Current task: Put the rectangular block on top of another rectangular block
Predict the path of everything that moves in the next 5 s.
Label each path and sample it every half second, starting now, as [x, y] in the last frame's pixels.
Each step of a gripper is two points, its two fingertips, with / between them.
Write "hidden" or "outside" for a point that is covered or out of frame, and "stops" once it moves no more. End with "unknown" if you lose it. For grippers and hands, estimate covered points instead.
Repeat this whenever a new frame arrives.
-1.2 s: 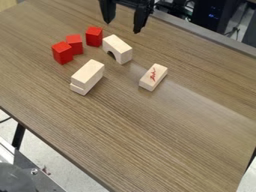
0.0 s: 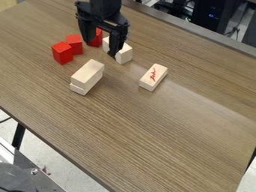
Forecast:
plain rectangular wooden block: [88, 74] [88, 74] [88, 74] [88, 75] [90, 75] [110, 67] [135, 62] [146, 64] [150, 64] [150, 65] [152, 67]
black robot gripper: [87, 44]/[112, 57] [86, 54]/[110, 67] [82, 66]/[106, 78] [81, 69]/[102, 79] [83, 69]/[100, 78] [104, 60]/[122, 69] [130, 56]/[148, 65] [139, 59]/[157, 67] [143, 59]/[160, 66] [143, 59]/[161, 66] [144, 61]/[161, 68]

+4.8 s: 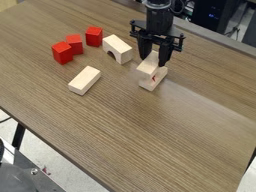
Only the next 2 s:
plain rectangular wooden block: [151, 65] [153, 69] stops
black robot gripper: [144, 60]/[161, 67] [145, 63]/[162, 71] [146, 65]/[163, 72] [145, 65]/[165, 73] [143, 66]/[167, 75]

